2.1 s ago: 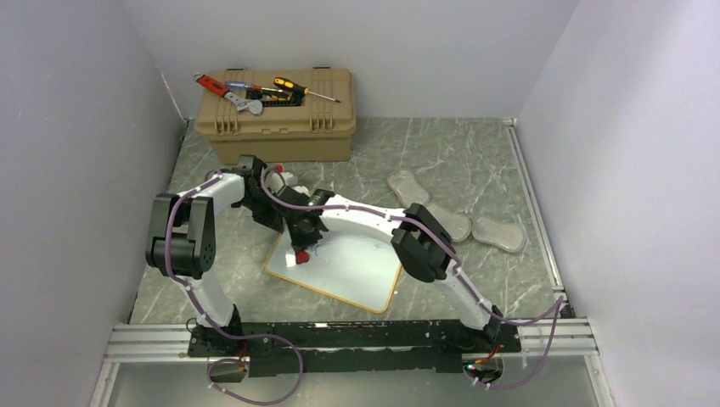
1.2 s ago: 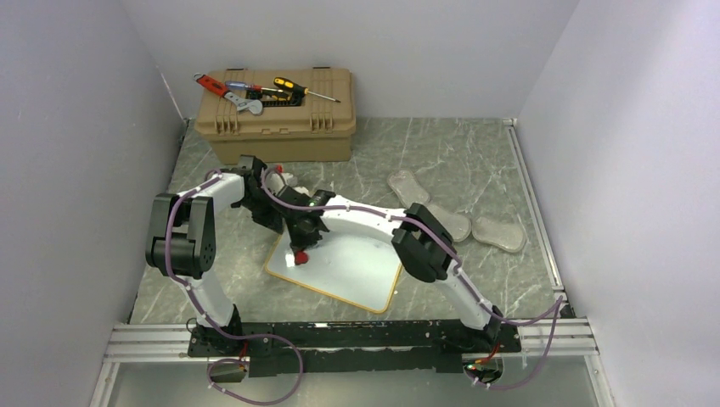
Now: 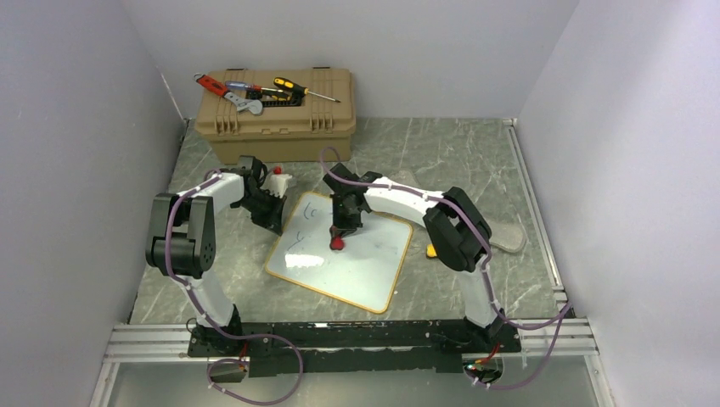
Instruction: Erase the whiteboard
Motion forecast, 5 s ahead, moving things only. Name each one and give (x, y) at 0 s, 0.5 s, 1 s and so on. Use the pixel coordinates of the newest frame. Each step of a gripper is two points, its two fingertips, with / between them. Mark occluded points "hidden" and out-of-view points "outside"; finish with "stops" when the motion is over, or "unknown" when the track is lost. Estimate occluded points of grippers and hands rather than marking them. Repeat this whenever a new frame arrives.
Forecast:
red bone-shaped eraser: (338, 239) (334, 236) (390, 201) (393, 203) (394, 213) (400, 228) (401, 247) (398, 253) (393, 225) (378, 217) (374, 216)
robot's left gripper: (282, 233)/(282, 233) (277, 229)/(282, 231) (266, 251)/(280, 266) (256, 265)/(270, 282) (253, 255)/(269, 272) (255, 244)/(271, 258) (275, 207)/(290, 221) (283, 208)/(297, 219) (287, 206)/(301, 216) (292, 219)/(305, 226) (294, 218)/(305, 224)
robot's right gripper: (336, 236)/(339, 236) (338, 232)/(341, 232) (391, 195)/(394, 195) (393, 199)/(396, 199) (394, 206)/(397, 207) (402, 217)/(405, 217) (403, 239)/(407, 240) (396, 261)/(399, 261) (392, 217)/(396, 218) (372, 210)/(376, 211) (371, 212)/(380, 213)

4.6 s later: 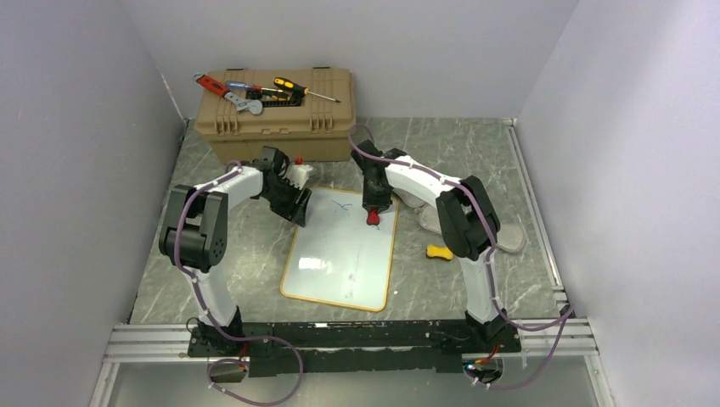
red bone-shaped eraser: (374, 215) (375, 216) (359, 209) (360, 204) (361, 207) (360, 215) (353, 213) (343, 209) (381, 216) (368, 210) (376, 210)
robot's right gripper: (371, 210)/(378, 211) (372, 213)/(379, 213) (361, 207)/(361, 207) (339, 198)/(339, 198) (359, 203)/(360, 203) (347, 210)/(348, 211) (342, 207)/(342, 207) (349, 208)/(350, 208) (391, 215)/(392, 215) (370, 208)/(370, 208) (386, 211)/(387, 212)

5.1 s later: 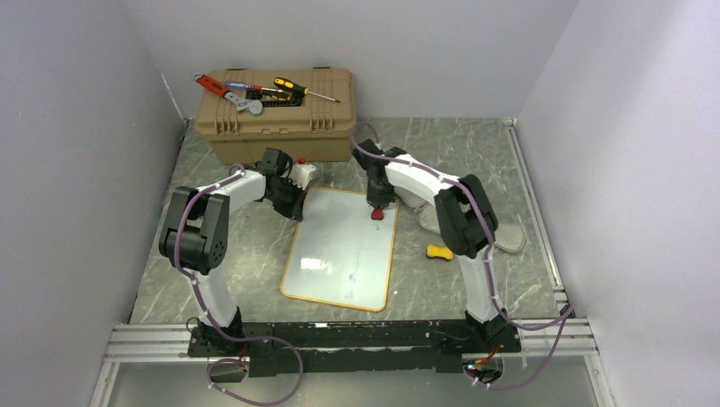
red bone-shaped eraser: (378, 210) (385, 210) (378, 208) (384, 205) (376, 203) (371, 203) (377, 206) (389, 226) (377, 242) (383, 239) (377, 240)
robot's right gripper: (379, 209)/(380, 209) (388, 209)/(389, 209) (379, 206)/(380, 206) (388, 203)/(389, 203) (371, 201)/(372, 201) (387, 198)/(388, 199) (375, 201)/(376, 201) (397, 222)/(397, 222) (381, 239)/(382, 239) (381, 232)/(381, 232) (383, 230)/(383, 230)

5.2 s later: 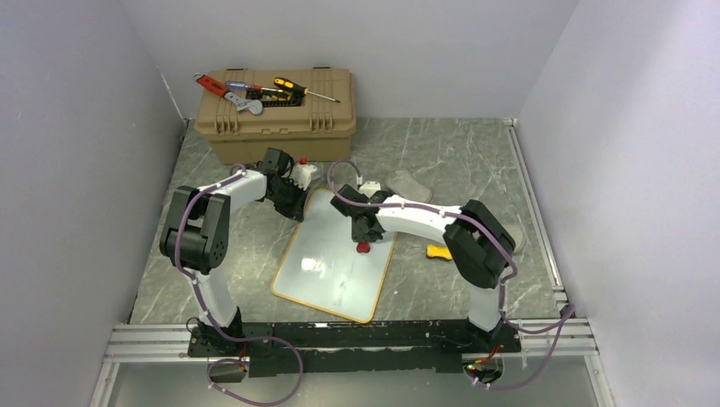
red bone-shaped eraser: (363, 243) (340, 276) (360, 291) (333, 280) (345, 280) (351, 276) (404, 269) (428, 266) stops
robot's right gripper: (365, 239)/(366, 239) (339, 272)/(340, 272) (359, 286)/(360, 285) (332, 274)/(333, 274) (349, 274)/(350, 274) (348, 268)/(349, 268) (408, 261)/(409, 261) (404, 252)/(433, 254) (398, 184)/(428, 188) (390, 166)/(408, 168) (388, 175)/(401, 177)

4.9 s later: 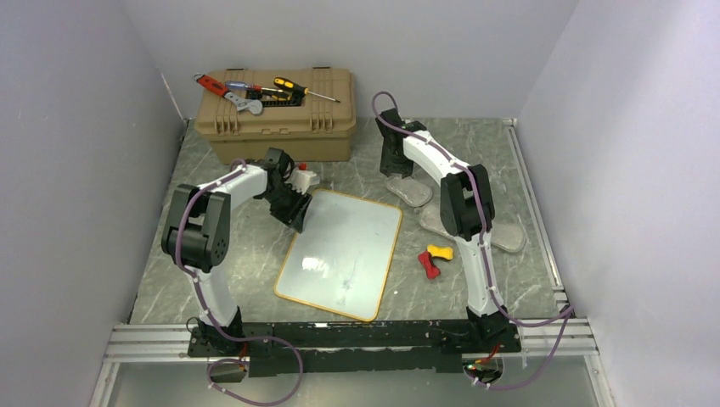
grey sponge pad: (408, 189) (408, 187) (407, 186) (406, 186) (405, 186) (391, 186) (355, 198) (323, 207) (319, 205) (311, 204) (306, 203)
robot's left gripper: (292, 225)/(301, 230) (286, 219)/(298, 226) (286, 219)/(298, 227) (286, 220)/(298, 228) (286, 220)/(298, 228) (295, 208)/(313, 221) (314, 197)/(323, 217) (313, 199)/(321, 219) (313, 202)/(313, 202) (305, 203)/(305, 203) (302, 203)/(302, 203)
robot's right gripper: (390, 175)/(404, 176) (385, 177)/(401, 180) (383, 174)/(397, 177) (380, 166)/(396, 171) (381, 176)/(386, 178) (381, 175)/(381, 175) (344, 185)/(344, 185) (318, 184)/(318, 184) (312, 180)/(320, 190) (304, 170)/(316, 185) (304, 177)/(317, 192)

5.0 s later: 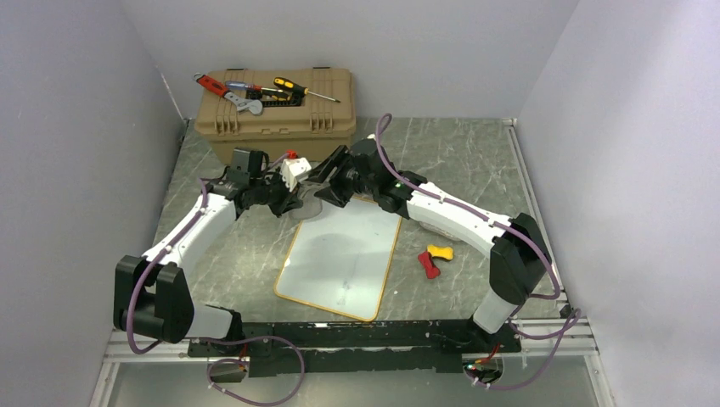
grey sponge pad: (306, 203) (305, 203) (305, 202) (349, 219) (374, 262) (372, 286) (365, 290) (364, 288) (355, 283) (390, 286) (378, 295)
robot's left gripper: (302, 204)/(302, 204) (301, 202)/(301, 202) (301, 203)/(301, 203) (297, 202)/(306, 214) (293, 226)/(303, 233) (294, 239)/(298, 242) (295, 240)/(296, 241) (298, 240)/(298, 240) (297, 239)/(297, 239) (290, 240)/(300, 249) (294, 251)/(294, 251)
robot's right gripper: (304, 177)/(316, 192) (308, 173)/(320, 189) (305, 178)/(310, 184) (330, 199)/(331, 199) (379, 259)/(379, 259) (352, 281)/(352, 281) (336, 288)/(336, 288) (339, 285)/(340, 285) (330, 273)/(330, 273) (372, 285)/(373, 285) (357, 292)/(358, 292)

